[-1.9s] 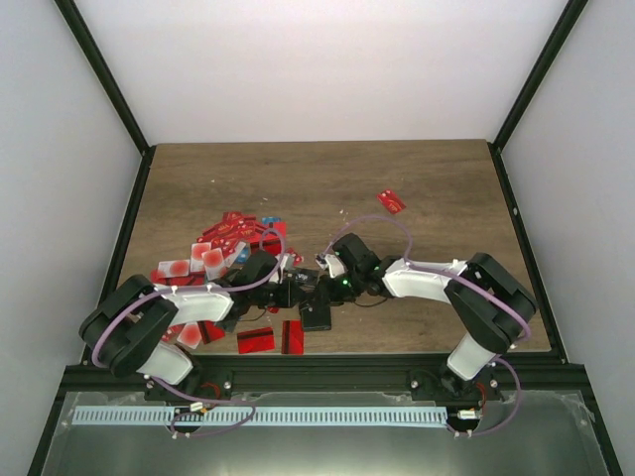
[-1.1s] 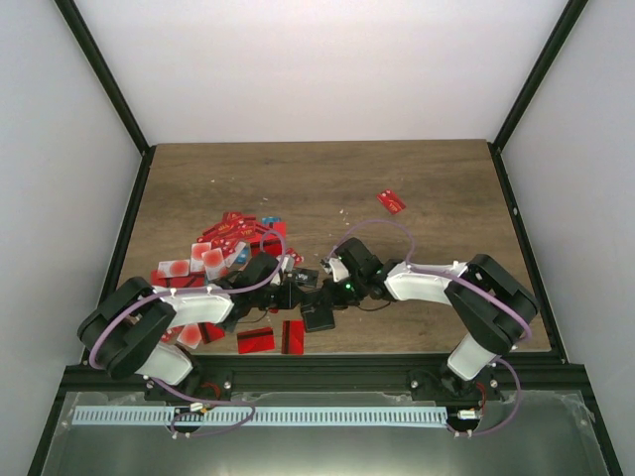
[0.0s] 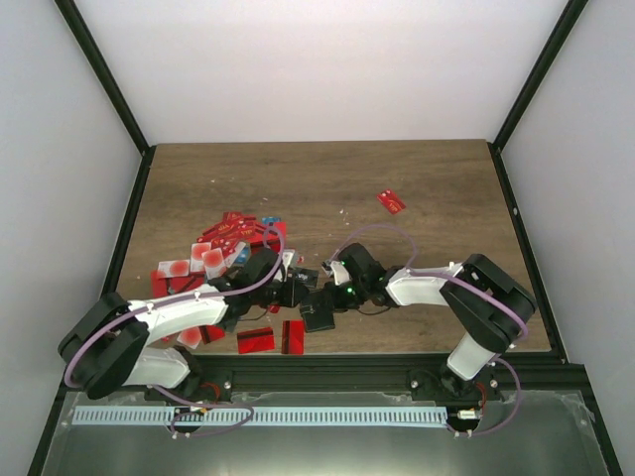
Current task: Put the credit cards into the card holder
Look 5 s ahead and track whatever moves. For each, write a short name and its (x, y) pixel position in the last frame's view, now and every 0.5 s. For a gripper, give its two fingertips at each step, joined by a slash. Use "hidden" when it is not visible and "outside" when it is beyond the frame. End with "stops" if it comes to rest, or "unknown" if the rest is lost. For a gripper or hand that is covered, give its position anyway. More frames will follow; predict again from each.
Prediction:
robot's left gripper: (305, 293)/(309, 293) (311, 303)/(312, 303) (315, 309)/(315, 309) (308, 310)/(309, 310) (303, 311)/(303, 311) (302, 314)/(302, 314) (302, 312)/(303, 313) (291, 333)/(296, 335) (295, 300)/(304, 302) (309, 305)/(317, 308) (304, 303)/(310, 304)
robot's right gripper: (315, 309)/(315, 309) (315, 308)/(315, 308) (318, 308)/(318, 308) (311, 310)/(311, 310) (305, 311)/(305, 311) (306, 314)/(306, 314) (305, 313)/(305, 313) (308, 319)/(317, 316) (309, 308)/(321, 305) (329, 325)/(337, 323) (325, 324)/(332, 322)

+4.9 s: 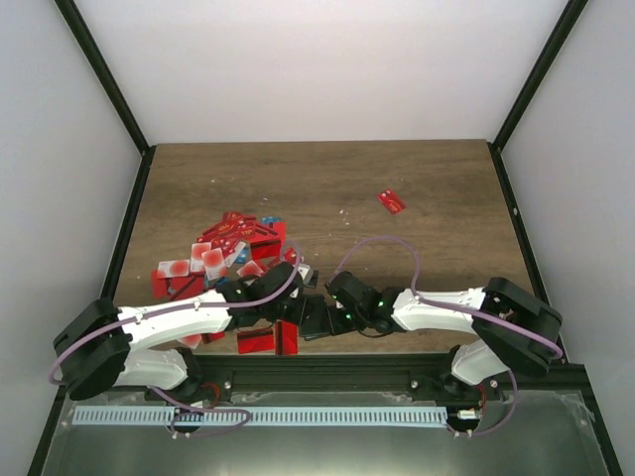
robot's left gripper: (307, 307)/(313, 309) (303, 296)/(306, 296) stops
robot's right gripper: (323, 324)/(331, 322) (313, 321)/(321, 319) (306, 315)/(313, 313) (303, 315)/(306, 314) (306, 313)/(306, 313) stops

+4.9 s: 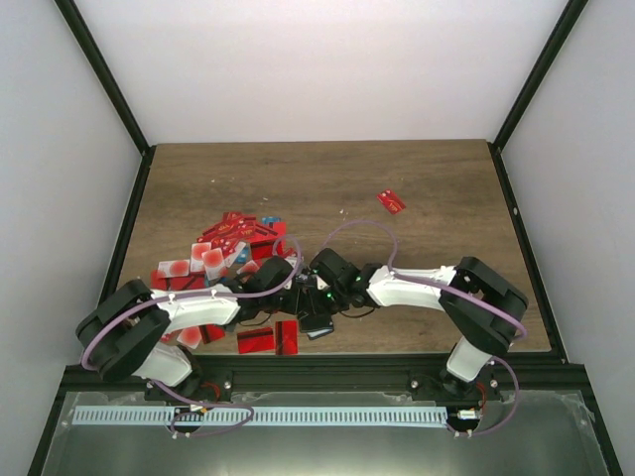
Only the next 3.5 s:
black card holder: (316, 314) (315, 314) (315, 314) (323, 314) (328, 314) stops
robot's left gripper: (303, 299)/(305, 299) (301, 300)/(303, 301) (307, 295)/(310, 296) (304, 299)/(306, 299) (286, 275)/(305, 280) (210, 227)/(249, 224) (169, 236)/(206, 227) (166, 230)/(202, 223)
robot's right gripper: (312, 313)/(312, 313) (310, 313)/(310, 313) (312, 314)/(312, 314) (312, 313)/(314, 313) (307, 288)/(337, 285) (377, 219)/(413, 224) (417, 244)/(454, 248) (418, 219)/(453, 219)

